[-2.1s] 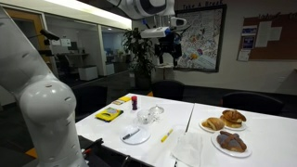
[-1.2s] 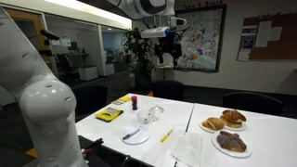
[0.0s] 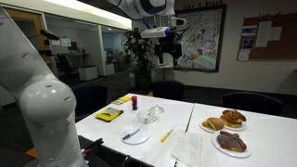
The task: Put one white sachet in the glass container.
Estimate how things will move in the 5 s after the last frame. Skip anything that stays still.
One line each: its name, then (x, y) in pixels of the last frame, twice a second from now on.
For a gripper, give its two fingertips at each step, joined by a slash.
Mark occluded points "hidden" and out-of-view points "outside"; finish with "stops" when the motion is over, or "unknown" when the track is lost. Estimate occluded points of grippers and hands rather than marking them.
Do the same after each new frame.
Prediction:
gripper: (176, 65)/(163, 64) (176, 65)/(163, 64) (176, 65)/(163, 64) (176, 65)/(163, 64) (176, 65)/(163, 64) (176, 65)/(163, 64) (182, 69)/(169, 66) (193, 80)/(183, 73) (191, 93)/(185, 84) (187, 102)/(184, 93) (185, 102)/(182, 93)

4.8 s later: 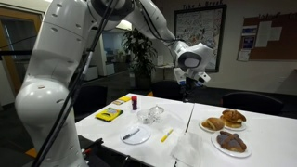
gripper: (185, 102)/(182, 93) (184, 102)/(181, 93) (178, 106)/(176, 96) (171, 111)/(169, 103) (167, 118)/(166, 109) (161, 119)/(161, 111) (156, 119)/(156, 112) (156, 120)/(156, 114) (161, 123)/(160, 116) (155, 119)/(155, 112) (155, 118)/(154, 112)

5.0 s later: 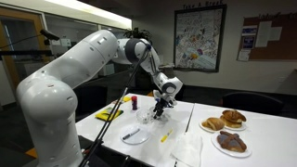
white sachet: (155, 119) (155, 119) (155, 119) (155, 116) (151, 109) (147, 105) (143, 103) (138, 104) (139, 111) (142, 113) (143, 117)
gripper: (155, 118)/(154, 112) (155, 117)/(154, 115) (155, 116)/(155, 116) (156, 114)/(156, 113) (153, 105)/(153, 105) (148, 101)/(148, 101) (143, 97)/(143, 97) (139, 100)/(139, 100) (140, 107)/(140, 107) (143, 111)/(143, 110) (144, 114)/(144, 114)

